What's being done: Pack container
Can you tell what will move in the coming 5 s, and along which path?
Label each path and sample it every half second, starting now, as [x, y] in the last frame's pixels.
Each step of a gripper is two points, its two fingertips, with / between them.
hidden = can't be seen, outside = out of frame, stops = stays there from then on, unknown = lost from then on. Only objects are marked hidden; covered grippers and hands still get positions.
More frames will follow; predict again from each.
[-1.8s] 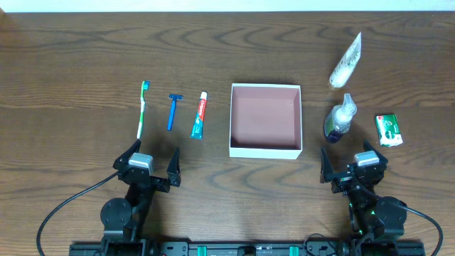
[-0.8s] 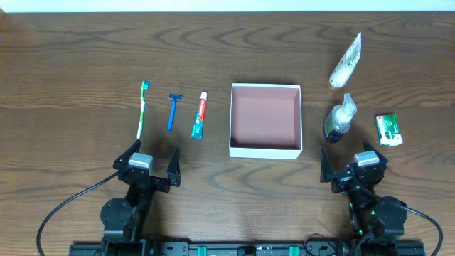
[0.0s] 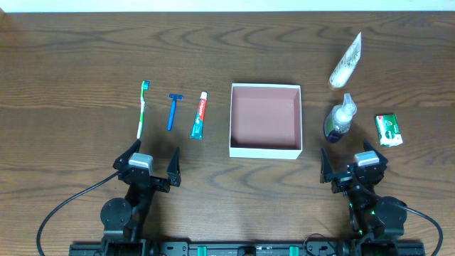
robot's left gripper: [140, 141]/[177, 149] [140, 141]/[177, 149] [137, 138]/[174, 145] [130, 117]/[168, 118] [109, 108]/[146, 106] [117, 115]/[151, 112] [122, 115]/[154, 112] [125, 118]/[156, 116] [125, 118]/[156, 115] [126, 121]/[157, 118] [130, 120]/[153, 118]

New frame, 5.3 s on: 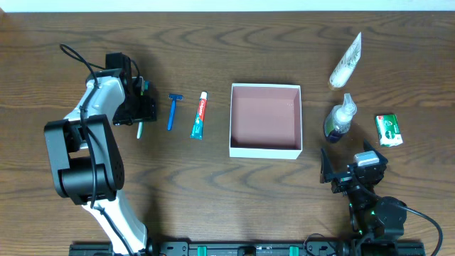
green and white toothbrush: [142, 109] [142, 109] [141, 107] [145, 93] [178, 66] [247, 98] [257, 104] [251, 101] [251, 107] [250, 113] [249, 117]
robot's left gripper: [130, 119]/[152, 117] [131, 120]/[153, 118] [141, 116]/[142, 116] [138, 102]/[139, 102] [193, 85]/[194, 85] [245, 111]/[245, 111] [251, 109]/[252, 109] [249, 112]/[249, 113] [248, 115]/[249, 115] [246, 123]/[247, 123] [246, 124]/[246, 124]

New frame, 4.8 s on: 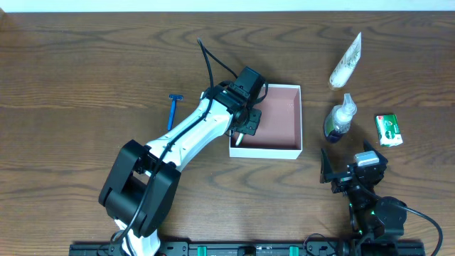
green and white toothbrush: [250, 116] [249, 117] [260, 126] [266, 130] stops
robot's left gripper: [246, 123]/[247, 123] [244, 126]/[245, 126] [242, 126]/[247, 128] [243, 124]/[249, 126] [243, 88]/[253, 92] [182, 89]/[198, 91] [186, 99]/[200, 100] [185, 103]/[198, 104] [187, 103]/[200, 104] [188, 104]/[201, 106] [192, 103]/[205, 106]

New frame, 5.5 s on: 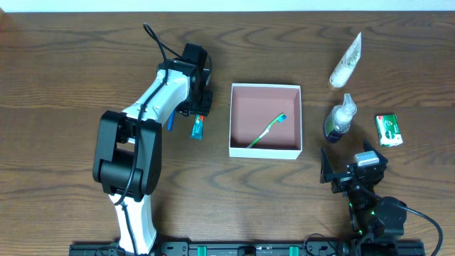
red and teal toothpaste tube: [200, 116] [200, 116] [200, 116] [200, 116] [200, 116] [200, 116] [200, 116] [199, 115] [198, 115] [197, 94] [244, 94]
robot's left gripper: [192, 108]/[205, 111] [193, 108]/[205, 111] [193, 110]/[205, 112] [193, 110]/[205, 113] [192, 110]/[205, 113] [193, 110]/[205, 112] [193, 110]/[205, 112] [193, 113]/[205, 115] [199, 113]/[200, 113] [198, 89]/[198, 89] [245, 92]/[246, 92]

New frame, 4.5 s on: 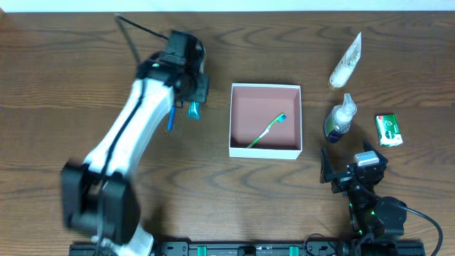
red and teal toothpaste tube: [197, 94] [244, 94] [252, 108] [251, 114] [248, 117] [249, 120] stops
robot's left gripper: [198, 89]/[198, 89] [245, 92]/[246, 92] [259, 104]/[259, 104] [249, 108]/[250, 108] [247, 111]/[249, 111] [245, 115]/[249, 116] [246, 113]/[250, 114] [250, 89]/[259, 92] [184, 86]/[195, 88] [158, 103]/[168, 103] [163, 106]/[173, 107]

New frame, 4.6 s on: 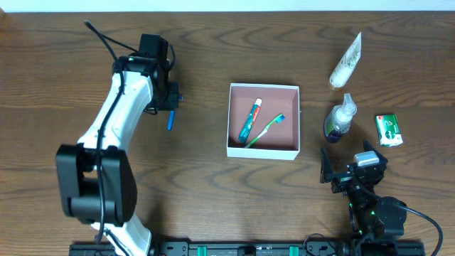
blue razor: [173, 111] [173, 111] [173, 111] [173, 111] [173, 111] [174, 110] [209, 101] [244, 97] [253, 113] [247, 106] [246, 108]
robot's left gripper: [159, 103]/[169, 104] [164, 108]/[174, 109] [167, 110]/[177, 111] [168, 111]/[178, 112] [169, 114]/[178, 115] [173, 113]/[174, 113] [182, 86]/[183, 86] [256, 98]/[257, 99] [254, 108]/[255, 108] [244, 102]/[245, 103] [242, 109]/[243, 109]

